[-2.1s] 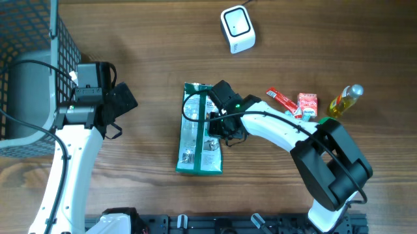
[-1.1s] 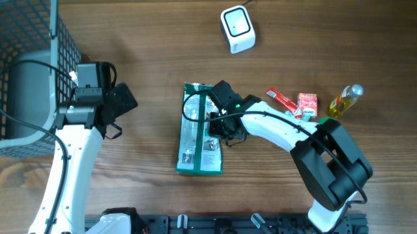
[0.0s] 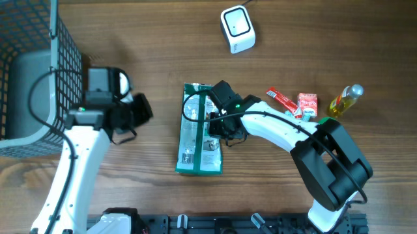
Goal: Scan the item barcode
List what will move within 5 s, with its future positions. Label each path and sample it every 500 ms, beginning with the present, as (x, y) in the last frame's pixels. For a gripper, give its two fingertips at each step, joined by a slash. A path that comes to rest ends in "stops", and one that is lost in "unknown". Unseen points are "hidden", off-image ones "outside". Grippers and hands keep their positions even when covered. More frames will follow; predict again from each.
green and white 3M packet: (201, 129) (200, 129) (201, 128) (202, 130) (202, 129) (202, 126) (211, 115) (194, 37) (203, 5) (218, 3) (222, 5)
robot's left gripper: (149, 113)/(149, 113) (177, 140)/(177, 140) (180, 143)/(180, 143) (181, 143)/(181, 143) (181, 143)/(181, 143) (171, 138)/(173, 137) (128, 123)/(154, 112) stops
robot's right gripper: (214, 133)/(217, 133) (207, 131)/(221, 133) (214, 137)/(227, 139) (200, 141)/(209, 144) (200, 141)/(204, 142) (203, 140)/(203, 140) (213, 130)/(213, 129) (221, 49)/(221, 48) (213, 11)/(213, 10) outside (228, 9)/(229, 8)

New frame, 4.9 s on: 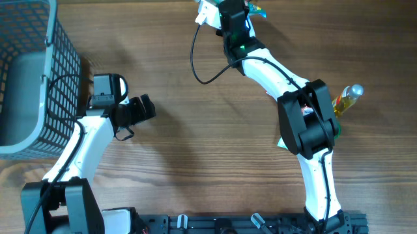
green and white 3M packet: (225, 3) (214, 13) (213, 15) (216, 23) (223, 69) (230, 114) (231, 124) stops
robot's right gripper: (229, 5)/(229, 4) (220, 19)/(220, 19) (221, 18)/(221, 17) (223, 17)/(223, 16) (231, 111)/(235, 107) (220, 105)/(248, 93) (223, 86)/(253, 85) (223, 75)/(254, 75) (328, 91)/(371, 84) (375, 132)/outside (305, 116)/(349, 110)

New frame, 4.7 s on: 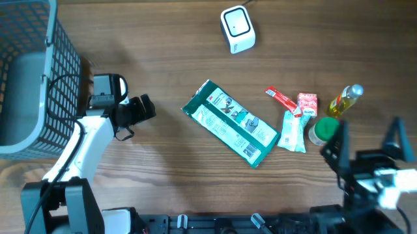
robot's left gripper: (127, 121)/(154, 110) (127, 121)/(154, 110) (127, 121)/(154, 110) (127, 121)/(154, 110) (127, 121)/(154, 110) (123, 117)/(150, 106) (87, 126)/(124, 122) (90, 117)/(130, 123) (117, 123)/(148, 122) (117, 125)/(151, 127) (117, 125)/(151, 127)
robot's right gripper: (341, 118)/(391, 115) (289, 123)/(326, 114) (290, 124)/(327, 116) (293, 122)/(330, 116) (299, 120)/(335, 118) stops

